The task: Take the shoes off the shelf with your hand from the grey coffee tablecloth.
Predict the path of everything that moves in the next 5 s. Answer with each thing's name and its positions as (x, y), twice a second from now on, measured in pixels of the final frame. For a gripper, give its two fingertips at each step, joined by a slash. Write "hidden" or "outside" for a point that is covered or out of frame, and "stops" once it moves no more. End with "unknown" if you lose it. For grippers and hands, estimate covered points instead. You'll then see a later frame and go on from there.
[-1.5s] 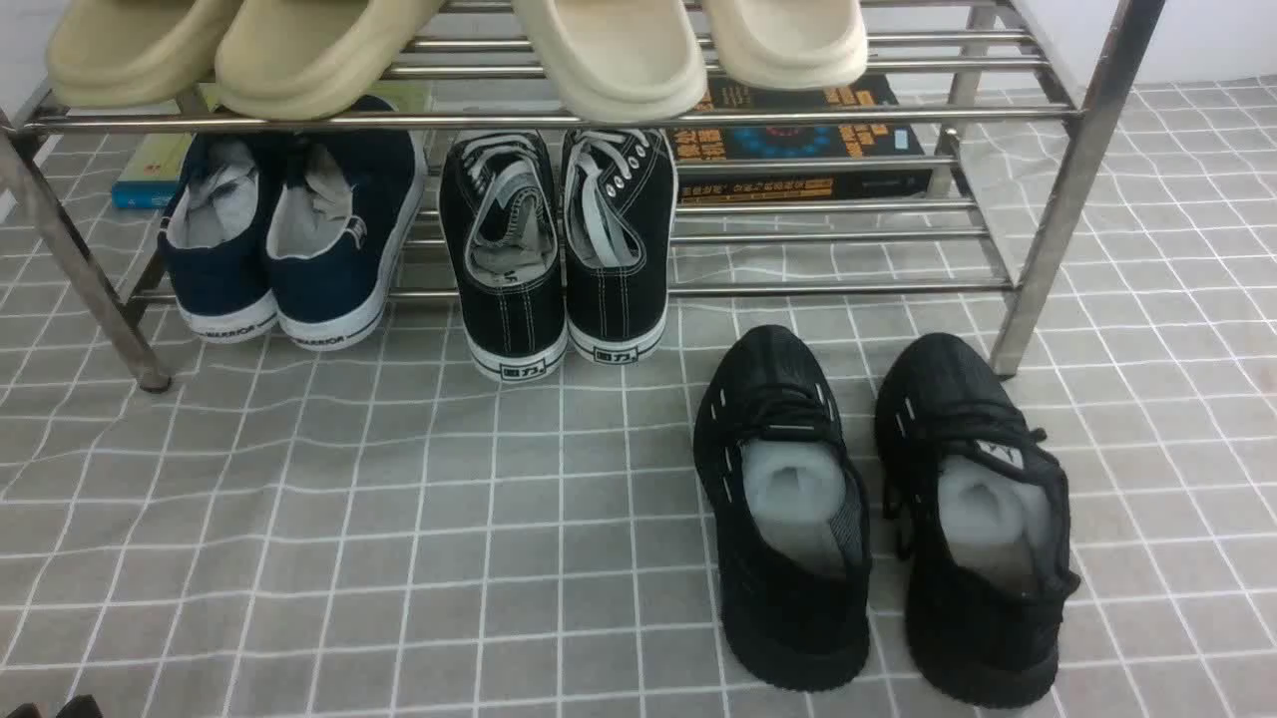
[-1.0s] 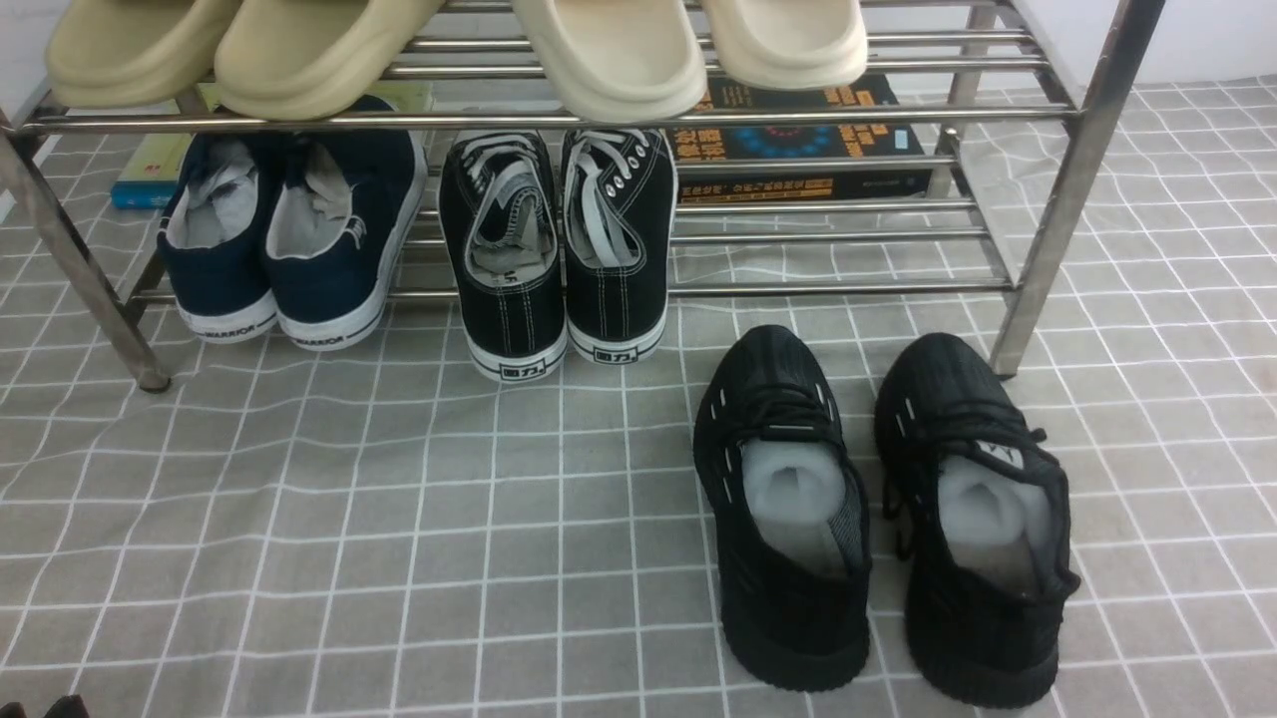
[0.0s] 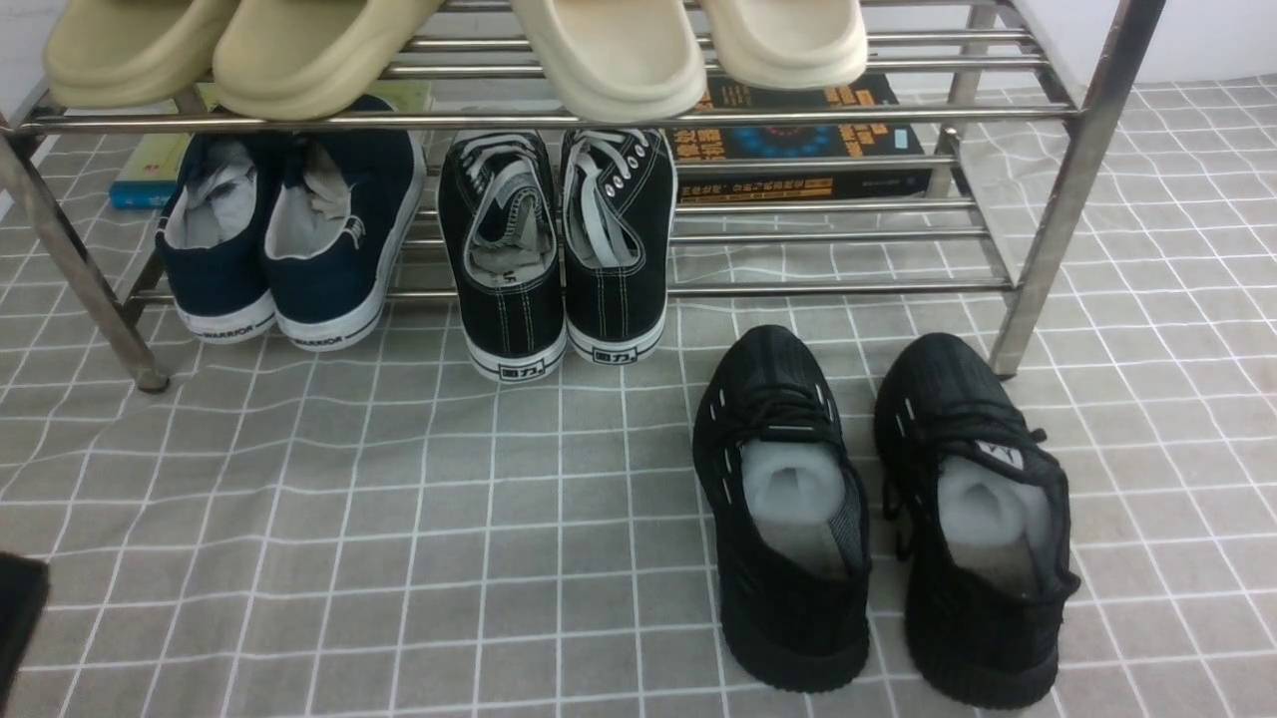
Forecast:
navy slip-on shoe: (229, 223) (229, 223) (229, 223) (229, 224) (228, 225) (178, 246) (123, 355) (154, 477) (189, 536) stops
robot's left gripper: (9, 589)/(7, 576) (83, 450)/(98, 434) (95, 290)/(143, 208) (156, 285)/(196, 212) (178, 320)/(211, 252) (121, 330)/(130, 316) (11, 433)/(28, 419) (14, 673)/(33, 657) (30, 673)/(106, 610) (81, 411)/(152, 328) (269, 307)/(309, 232)

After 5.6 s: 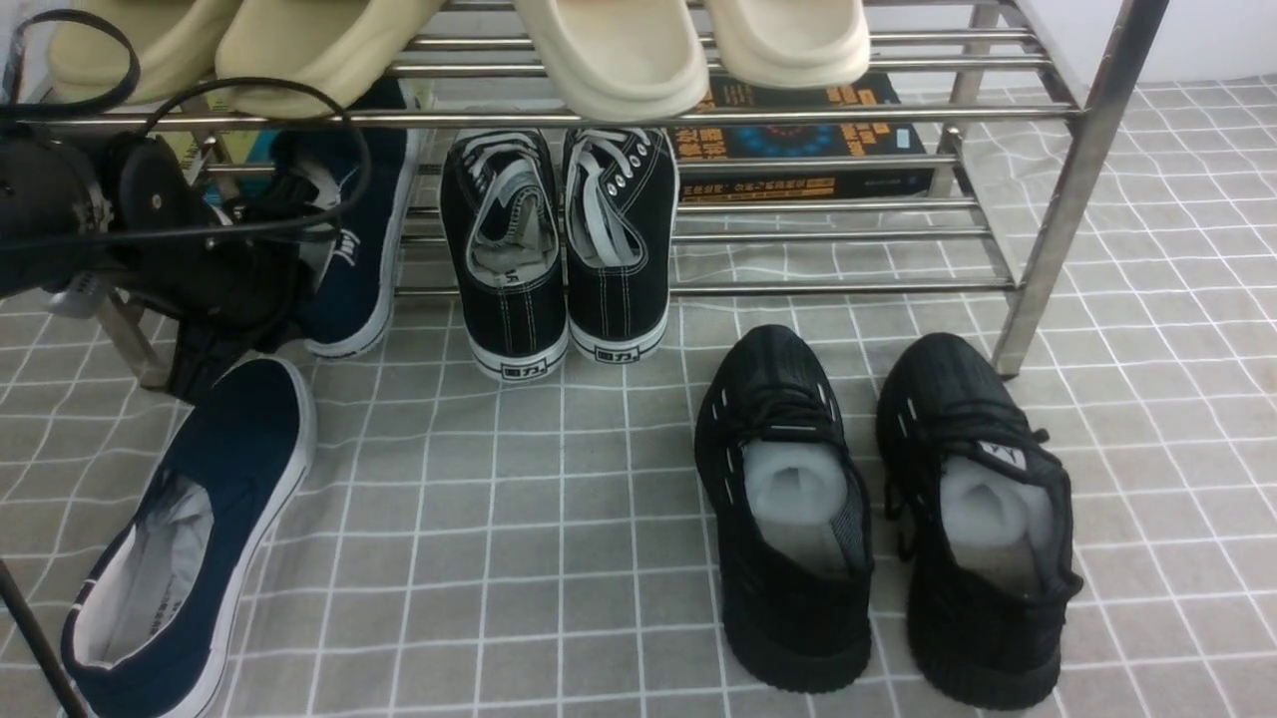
navy slip-on shoe: (341, 219) (319, 277) (365, 393) (367, 471) (369, 531) stops
robot's left gripper: (302, 318)/(308, 305) (231, 376)/(237, 369) (305, 508)/(312, 501) (277, 620)/(284, 613) (270, 651)/(279, 642) (186, 577)/(251, 529) (82, 405)/(82, 405) (111, 648)/(112, 648) (27, 652)/(28, 652) (114, 597)/(118, 598) (43, 713)/(50, 712)

